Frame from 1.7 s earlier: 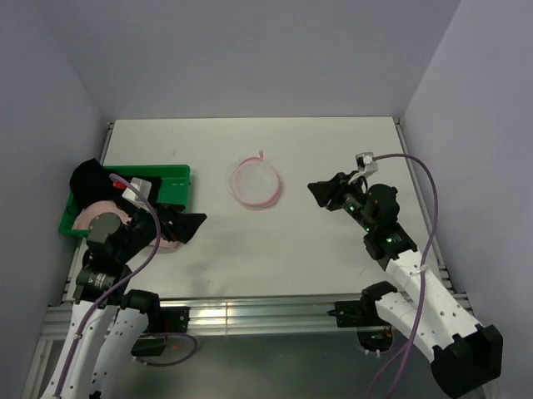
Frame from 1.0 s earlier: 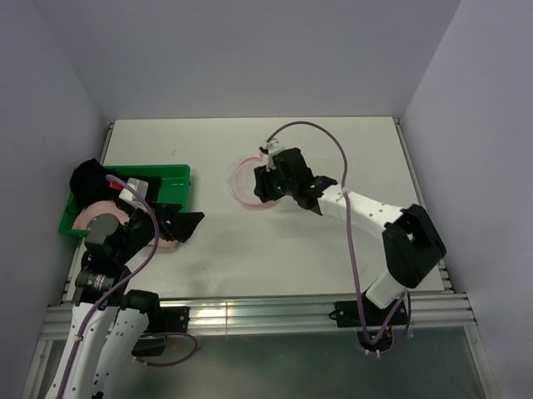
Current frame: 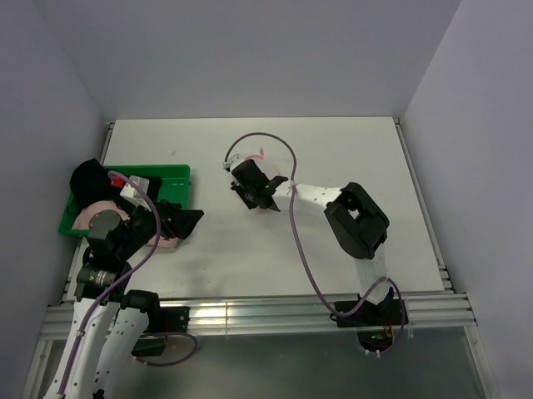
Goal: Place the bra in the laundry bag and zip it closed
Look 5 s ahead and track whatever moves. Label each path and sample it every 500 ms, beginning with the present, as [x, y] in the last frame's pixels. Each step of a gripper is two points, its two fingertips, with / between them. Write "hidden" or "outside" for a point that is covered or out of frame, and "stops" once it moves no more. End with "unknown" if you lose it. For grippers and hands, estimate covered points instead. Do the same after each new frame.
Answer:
white mesh laundry bag with pink trim: [256, 182] [254, 192] [259, 209] [263, 217] [263, 217] [262, 217] [261, 217] [308, 216] [308, 201] [318, 196] [325, 190]
robot's left gripper: [180, 205]/[201, 210] [180, 205]/[201, 209] [181, 205]/[201, 209] [183, 206]/[202, 208] [188, 208]/[203, 205] [232, 211]/[252, 210] [264, 203]/[264, 203] [321, 187]/[321, 187] [311, 169]/[311, 169] [336, 167]/[354, 174] [325, 161]/[348, 168]
robot's right gripper: [248, 200]/[252, 197] [256, 201]/[256, 201] [281, 178]/[281, 178] [280, 214]/[285, 213] [239, 202]/[261, 198] [284, 219]/[287, 219] [286, 222]/[290, 221] [320, 199]/[322, 199] [340, 203]/[342, 203] [344, 209]/[346, 209] [332, 210]/[335, 210]

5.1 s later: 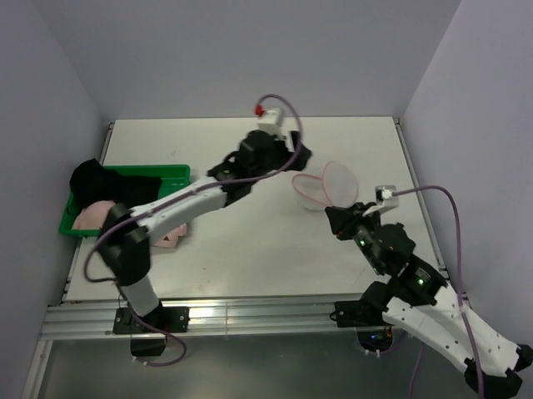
white mesh laundry bag with pink trim: [324, 188] [322, 190] [321, 192] [308, 192] [302, 198] [303, 203] stops
black bra: [113, 187] [113, 187] [113, 187] [113, 187] [113, 187] [113, 187] [113, 187] [113, 187] [114, 188] [118, 190] [119, 157]
robot's left gripper: [289, 151]/[311, 153] [229, 208]/[248, 207] [221, 215]/[239, 215] [221, 215]/[238, 215] [232, 219]/[249, 219] [221, 201]/[240, 199] [137, 194]/[152, 181] [93, 200]/[106, 184] [91, 195]/[106, 180] [100, 186]/[100, 186] [100, 148]/[100, 148]
robot's right gripper: [326, 207]/[330, 207] [313, 171]/[335, 174] [321, 167]/[337, 168] [327, 169]/[327, 169] [342, 173]/[342, 173] [348, 173]/[366, 188] [322, 180]/[340, 187] [310, 189]/[328, 193] [298, 199]/[316, 200] stops

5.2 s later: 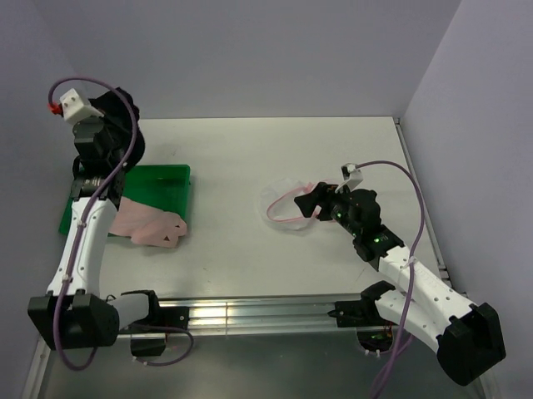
black bra: [119, 131] [200, 168] [243, 239] [244, 246] [244, 246] [244, 246] [242, 243] [239, 231] [240, 232] [243, 224] [270, 201]
robot's left gripper: [117, 119]/[117, 119] [196, 154]/[196, 154] [229, 225]/[230, 225] [212, 219]/[231, 215] [215, 249]/[232, 245] [225, 242]/[236, 239] [233, 232]/[233, 232] [240, 213]/[240, 213] [245, 214]/[245, 214] [249, 215]/[249, 215] [232, 192]/[245, 195]
robot's right gripper: [295, 198]/[313, 198] [300, 195]/[319, 195] [300, 196]/[319, 197] [295, 201]/[315, 201] [293, 203]/[310, 203] [290, 205]/[307, 204] [285, 208]/[302, 206] [256, 220]/[270, 203] [247, 247]/[254, 217] [240, 238]/[248, 213] [278, 185]/[278, 185]

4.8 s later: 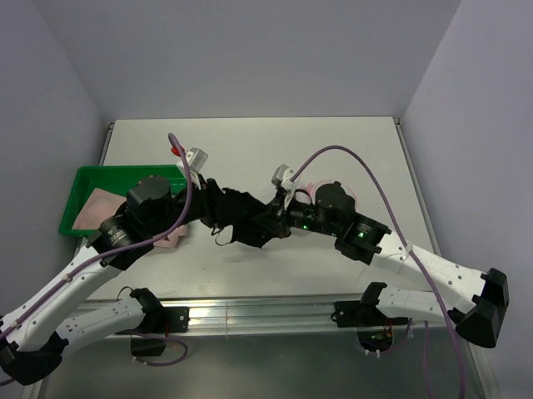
white mesh laundry bag with pink trim: [303, 204] [303, 204] [303, 204] [302, 204] [294, 208] [286, 209] [285, 212] [293, 208] [299, 212] [293, 223] [285, 226]
black bra: [245, 218] [310, 174] [329, 167] [318, 180] [302, 191] [295, 208] [289, 219] [291, 211] [297, 212] [289, 226] [278, 231]
robot's left gripper: [240, 203]/[250, 207] [236, 195]/[250, 196] [261, 204]/[275, 207] [275, 200]/[275, 200] [278, 191]/[278, 191] [278, 191]/[278, 191] [283, 193]/[283, 193] [280, 211]/[280, 211] [289, 231]/[289, 231] [270, 211]/[270, 211] [266, 213]/[266, 213]
robot's right gripper: [251, 214]/[251, 214] [311, 164]/[311, 164] [331, 160]/[331, 160] [319, 174]/[319, 174] [300, 183]/[300, 183] [290, 208]/[290, 208] [280, 212]/[280, 212] [289, 193]/[289, 193] [298, 205]/[298, 205] [284, 201]/[308, 203] [323, 213]/[338, 219]

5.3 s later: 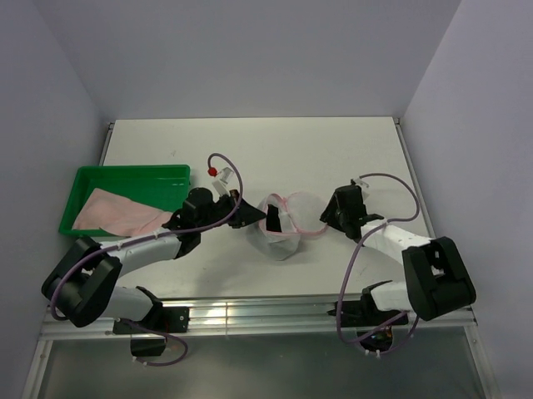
white mesh laundry bag with pink trim: [285, 225] [289, 216] [303, 188] [296, 185] [292, 190] stops
black bra: [277, 231] [278, 227] [290, 197] [286, 191] [278, 189] stops
pink bra: [128, 219] [128, 219] [128, 219] [128, 219] [128, 219] [128, 219] [130, 218] [133, 213] [135, 210] [139, 209] [144, 184]
robot's left gripper: [265, 214]/[265, 214] [265, 213]/[265, 213] [271, 174]/[271, 174] [268, 166]/[269, 166] [219, 166]/[242, 162] [141, 218]/[161, 205] [127, 230]/[142, 217] [131, 220]/[135, 216] [137, 211]/[137, 211] [135, 217]/[151, 204] [139, 196]/[139, 196]
robot's right gripper: [323, 215]/[333, 220] [336, 189]/[336, 189] [352, 154]/[352, 154] [339, 155]/[339, 155] [338, 162]/[355, 172] [331, 171]/[348, 178] [327, 173]/[344, 179] [327, 173]/[344, 179] [326, 172]/[343, 178] [322, 174]/[339, 179] [322, 173]/[338, 178]

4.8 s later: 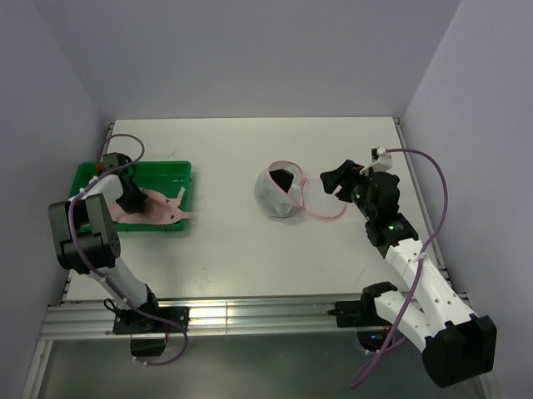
pink bra: [142, 207] [153, 160] [204, 202] [228, 222] [228, 222] [225, 220] [214, 215] [214, 215] [216, 215] [220, 213] [227, 210]
robot's left gripper: [141, 210]/[141, 210] [159, 133]/[159, 133] [213, 194]/[213, 194] [199, 203]/[223, 200] [204, 205]/[225, 200] [212, 208]/[212, 208] [193, 203]/[207, 196] [193, 207]/[204, 201] [203, 206]/[203, 206] [212, 189]/[212, 189] [217, 186]/[217, 186]
robot's right gripper: [322, 174]/[338, 179] [322, 173]/[338, 178] [324, 173]/[340, 178] [312, 179]/[329, 181] [309, 182]/[319, 182] [304, 185]/[314, 185] [302, 187]/[312, 186] [295, 189]/[305, 188] [294, 188]/[305, 187] [277, 198]/[288, 193] [245, 217]/[261, 193]

